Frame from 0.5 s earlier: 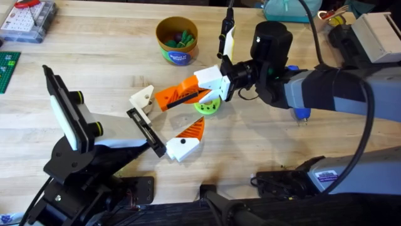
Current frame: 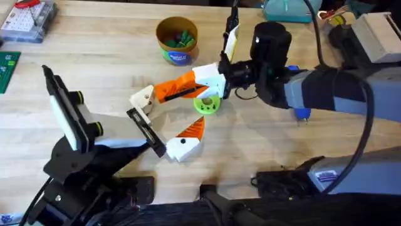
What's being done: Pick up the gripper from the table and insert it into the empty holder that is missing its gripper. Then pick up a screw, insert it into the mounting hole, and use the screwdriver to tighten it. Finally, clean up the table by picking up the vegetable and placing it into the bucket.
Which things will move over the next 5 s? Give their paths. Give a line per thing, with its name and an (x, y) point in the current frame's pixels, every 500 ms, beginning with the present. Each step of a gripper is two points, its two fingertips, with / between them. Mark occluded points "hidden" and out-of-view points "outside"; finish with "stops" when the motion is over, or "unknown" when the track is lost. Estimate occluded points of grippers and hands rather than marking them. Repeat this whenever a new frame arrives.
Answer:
detached orange gripper finger: (169, 90) (166, 92) (162, 93) (160, 94) (159, 94) (159, 95) (157, 96) (156, 95) (155, 94) stops
left gripper: (204, 116)/(152, 90) (202, 114)/(151, 89) (201, 112)/(149, 88) (200, 111)/(148, 88) (200, 110)/(148, 87) (201, 113)/(149, 88) (202, 114)/(150, 89) (201, 113)/(149, 89) (201, 112)/(148, 88) stops
right gripper: (164, 98)/(167, 101) (160, 100)/(163, 103) (156, 102)/(160, 104) (154, 103)/(157, 105) (153, 102)/(156, 104) (153, 104)/(156, 106) (150, 105)/(153, 107) (148, 105)/(151, 107) (146, 104)/(149, 107) stops

